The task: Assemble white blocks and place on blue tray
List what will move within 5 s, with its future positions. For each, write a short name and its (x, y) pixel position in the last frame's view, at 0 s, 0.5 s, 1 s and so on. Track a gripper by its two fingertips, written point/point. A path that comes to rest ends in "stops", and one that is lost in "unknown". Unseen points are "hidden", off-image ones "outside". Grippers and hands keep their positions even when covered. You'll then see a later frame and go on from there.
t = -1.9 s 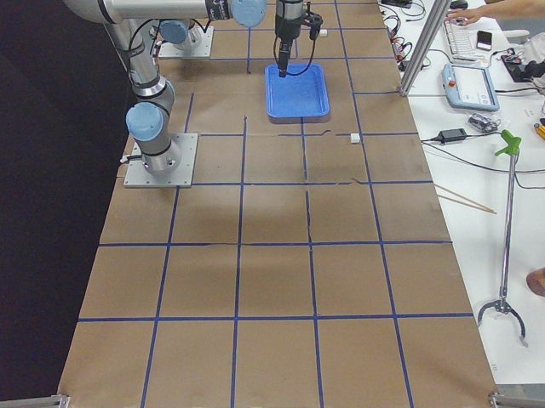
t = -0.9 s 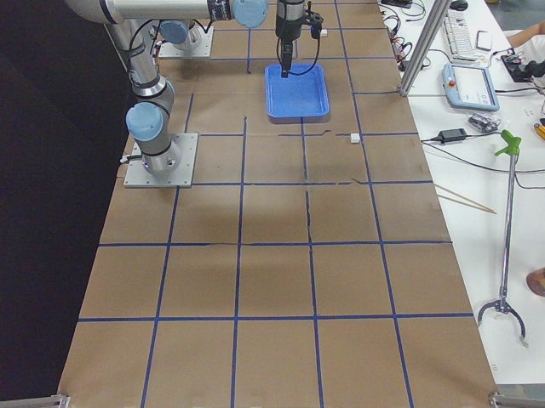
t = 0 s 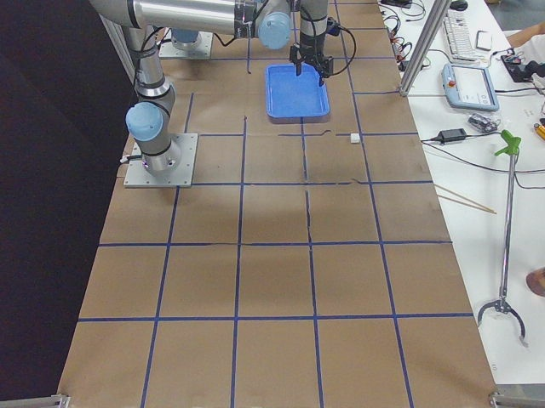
white block: hidden hidden hidden (324, 32) (325, 32) (321, 37) (317, 42) (307, 54) (301, 69) (296, 84) (294, 86)
robot's left gripper: outside outside (336, 15)/(322, 19) (334, 28)/(319, 30) (330, 33)/(318, 34) (328, 31)/(322, 31) (327, 37)/(320, 37) (310, 54)/(303, 54) (303, 72)/(296, 71) (299, 86)/(292, 85) (299, 88)/(288, 87)
robot's right gripper: (300, 76)/(321, 86) (326, 88)/(351, 92) (350, 99)/(375, 98) (355, 115)/(378, 113) (351, 125)/(373, 124) (347, 130)/(369, 129) (343, 135)/(364, 135) (342, 137)/(361, 136) (346, 137)/(357, 137) (350, 137)/(358, 136) (353, 128)/(361, 128)

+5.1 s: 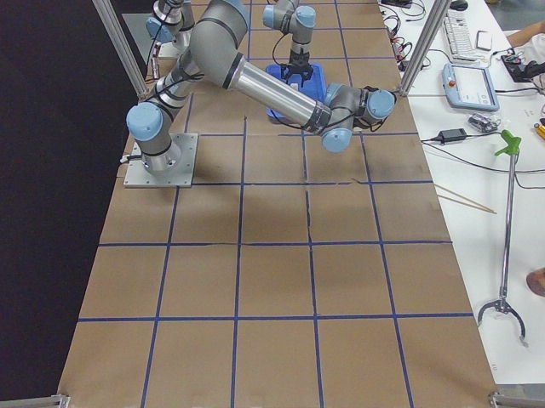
white block: hidden hidden hidden hidden (304, 88) (301, 90) (298, 92) (296, 92) stops
robot's left gripper: (300, 87)/(288, 87) (305, 74)/(288, 74) (303, 44)/(286, 45) (294, 21)/(277, 23) (292, 15)/(275, 18) (292, 7)/(279, 14) outside/(285, 8) outside/(287, 5) outside/(285, 6) outside/(288, 3) outside
robot's right gripper: (352, 126)/(361, 126) (342, 118)/(351, 119) (323, 115)/(332, 115) (310, 99)/(318, 100) (299, 86)/(307, 87) (296, 90)/(304, 91) (294, 92)/(301, 92) (291, 91)/(298, 91) stops

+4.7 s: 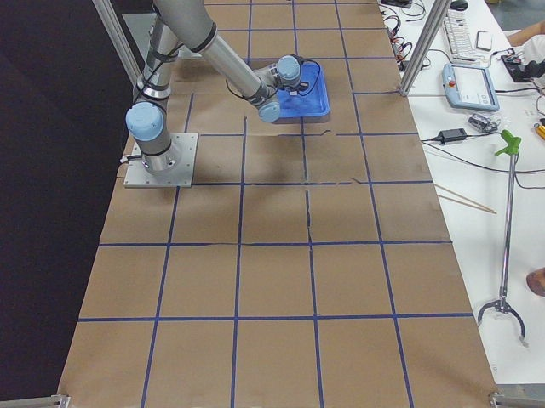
robot's left gripper: outside/(288, 3) outside outside outside stops
robot's right gripper: (290, 91)/(297, 91) (289, 91)/(297, 92) (289, 91)/(297, 92) (288, 91)/(298, 92) (286, 88)/(303, 90) (287, 81)/(306, 86) (293, 76)/(311, 86) (300, 73)/(313, 89) (302, 63)/(310, 80) (299, 54)/(299, 72) (292, 54)/(290, 71)

